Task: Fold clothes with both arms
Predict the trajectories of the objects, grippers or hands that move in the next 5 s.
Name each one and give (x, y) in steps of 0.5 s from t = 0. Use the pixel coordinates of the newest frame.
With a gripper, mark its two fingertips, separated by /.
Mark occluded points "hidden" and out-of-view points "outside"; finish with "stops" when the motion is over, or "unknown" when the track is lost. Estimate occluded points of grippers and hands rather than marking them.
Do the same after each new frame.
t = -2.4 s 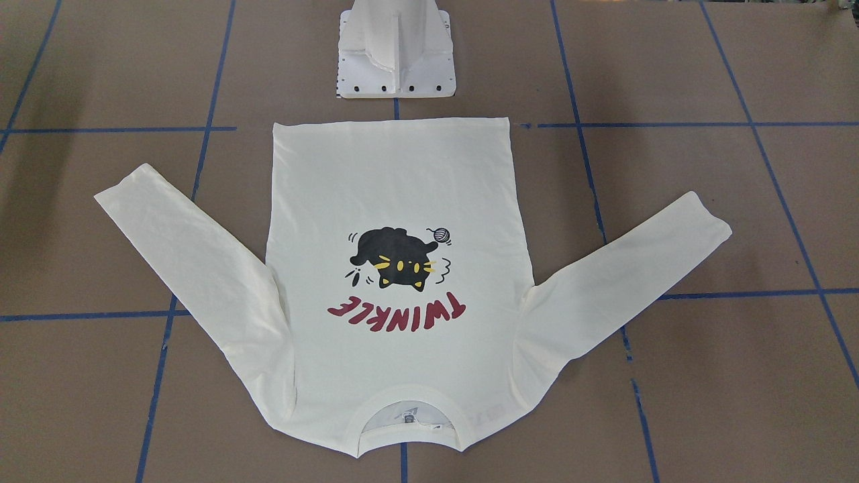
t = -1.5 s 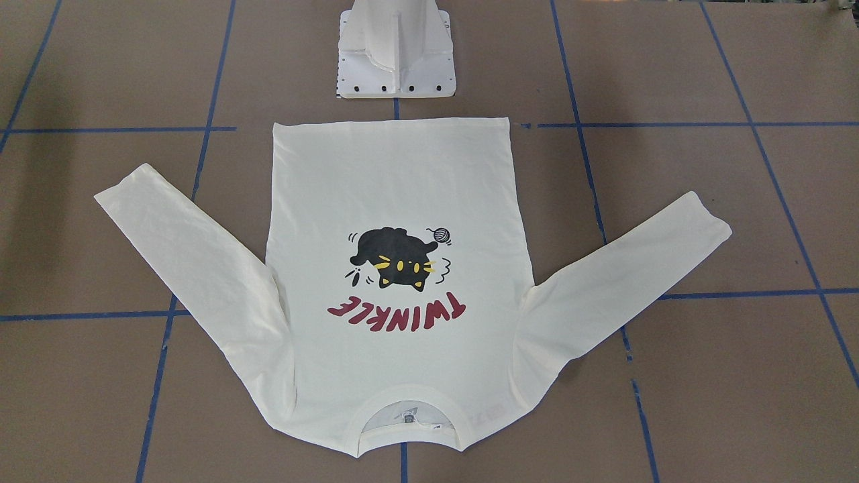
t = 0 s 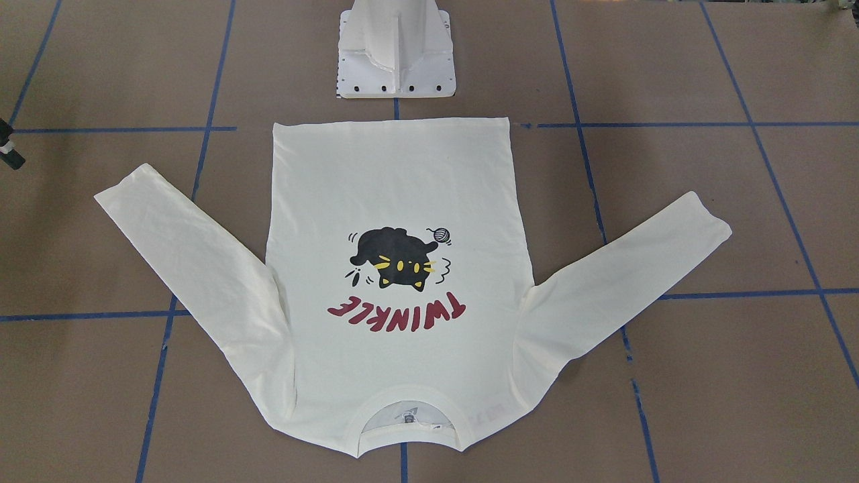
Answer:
cream long-sleeved cat-print shirt: (405, 279) (405, 279) (405, 279) (405, 279) (405, 279) (407, 280) (408, 280) (410, 280) (416, 281) (423, 281) (429, 282)
robot's right gripper: (22, 167)/outside (86, 182)/(55, 188) (103, 195)/(76, 199) (111, 195)/(86, 199) (111, 198)/(97, 200) (106, 199)/(106, 199) (121, 188)/(120, 188) (177, 203)/(176, 203) (297, 212)/(296, 212) (421, 231)/(420, 231) (502, 260)/(501, 260)

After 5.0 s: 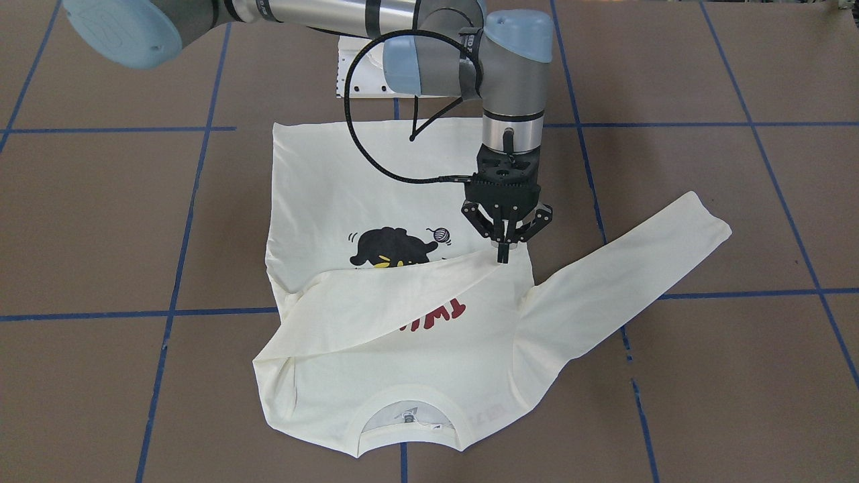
robot's left gripper: outside outside outside (820, 211)/(767, 177) (776, 208)/(728, 180) (729, 197)/(687, 174) (710, 196)/(674, 177) (704, 198)/(678, 184) (707, 202)/(681, 189) (699, 204)/(683, 196) (687, 213)/(686, 213)
robot's right gripper: (503, 260)/(502, 260) (546, 264)/(509, 257) (497, 281)/(440, 266) (318, 286)/(256, 282) (139, 230)/(74, 240) (29, 180)/outside (10, 169)/outside stops

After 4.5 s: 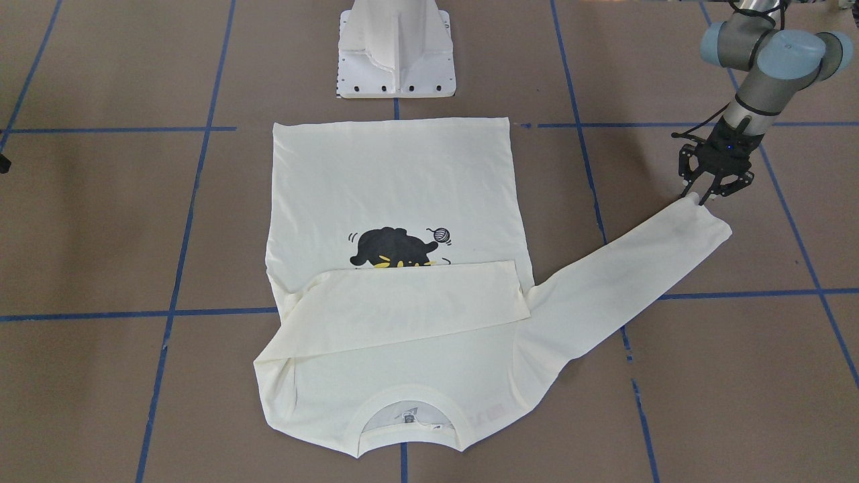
cream long-sleeved cat-print shirt: (429, 282) (429, 282) (422, 282) (413, 283) (405, 283) stops
robot's left gripper: (699, 204)/(683, 196) (687, 211)/(686, 211) (688, 250)/(687, 250) (626, 280)/(625, 280) (468, 269)/(467, 269) (365, 278)/(364, 278) (330, 273)/(329, 273) (315, 262)/(296, 258) (347, 240)/(293, 224) (448, 213)/(397, 189) (520, 222)/(467, 196)
robot's right gripper: (8, 170)/outside (9, 169)/outside (9, 169)/outside (8, 171)/outside (8, 171)/outside (7, 172)/outside (7, 171)/outside (8, 172)/outside (16, 179)/outside (83, 198)/(20, 221) (216, 230)/(151, 246)

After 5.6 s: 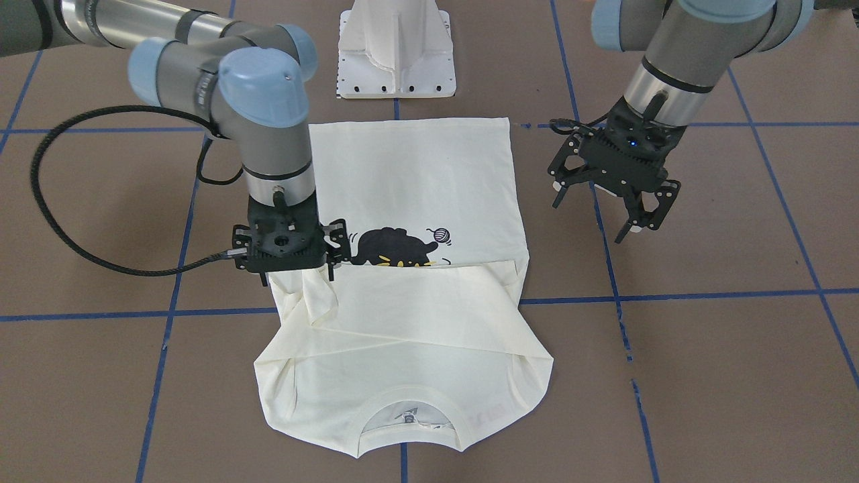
robot's left gripper: (616, 238)/(559, 206) (626, 241)/(569, 210) (626, 245)/(570, 215) (626, 245)/(570, 215) (625, 245)/(569, 215) (622, 243)/(566, 214) (611, 242)/(556, 213) (576, 218)/(526, 195) (546, 170)/(501, 153) (523, 132)/(488, 128) (512, 127)/(489, 127)
robot's right gripper: (330, 277)/(270, 282) (363, 294)/(311, 296) (344, 290)/(298, 298) (332, 286)/(289, 295) (314, 291)/(272, 301) (250, 304)/(204, 318) (252, 280)/(197, 297) (268, 205)/(210, 213) (285, 149)/(242, 152) (274, 126)/(242, 123) (273, 126)/(239, 122)

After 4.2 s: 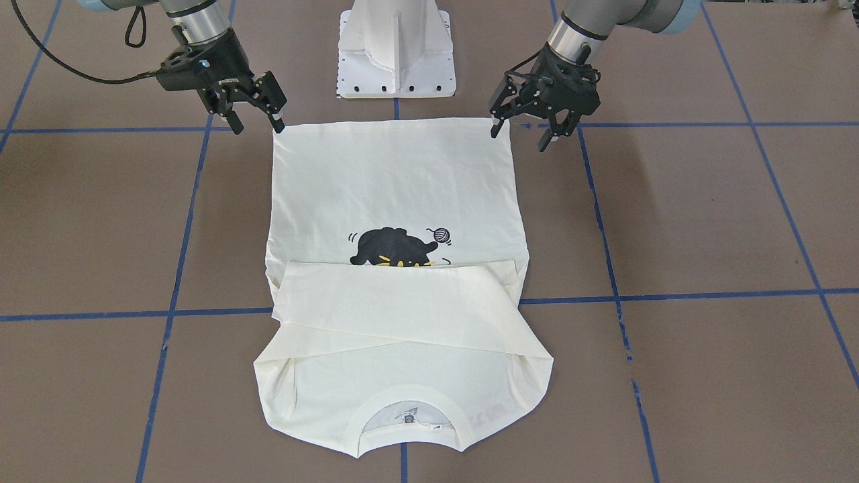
robot's left gripper: (538, 151)/(495, 138) (514, 129)/(488, 128) (513, 127)/(490, 128) (511, 126)/(491, 127) (505, 126)/(496, 127) (505, 127)/(496, 128) (500, 127)/(498, 127) (495, 122)/(494, 122) (488, 117)/(487, 117) stops
robot's right gripper: (281, 132)/(242, 134) (272, 126)/(241, 122) (273, 126)/(239, 122) (273, 126)/(239, 122) (275, 125)/(240, 121) (275, 124)/(241, 120) (276, 124)/(241, 120) (284, 120)/(253, 116) (296, 126)/(275, 119) (287, 127)/(265, 119) (280, 130)/(261, 123)

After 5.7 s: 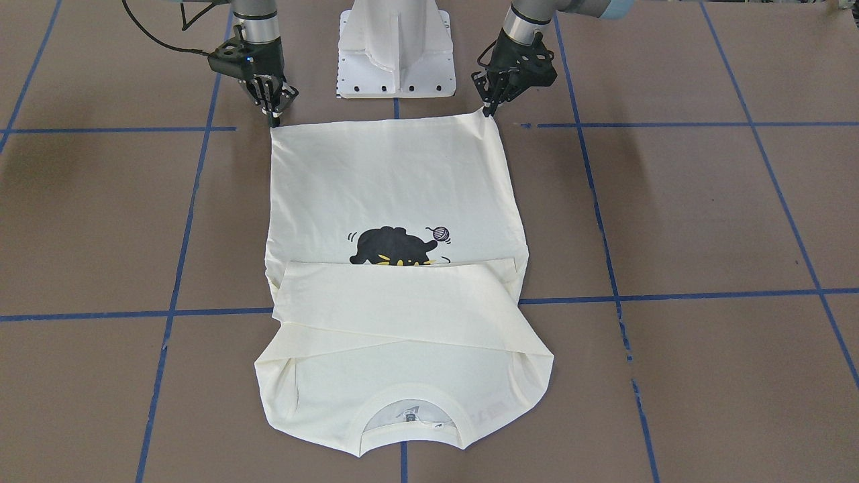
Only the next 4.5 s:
cream long-sleeved cat-print shirt: (399, 282) (398, 239) (398, 197) (398, 171) (403, 201) (404, 216) (405, 230) (405, 244) stops
robot's left gripper: (487, 116)/(486, 116) (479, 97)/(478, 97) (486, 6)/(484, 6) (499, 18)/(498, 18) (535, 96)/(533, 96) (528, 172)/(527, 172) (534, 234)/(532, 234) (538, 260)/(537, 260) (538, 263)/(535, 263) (560, 252)/(521, 246)
robot's right gripper: (275, 126)/(275, 126) (271, 110)/(271, 110) (256, 25)/(256, 25) (252, 33)/(252, 33) (256, 91)/(256, 91) (259, 170)/(259, 170) (259, 237)/(259, 237) (258, 265)/(258, 265) (260, 269)/(259, 268) (287, 271)/(251, 260)

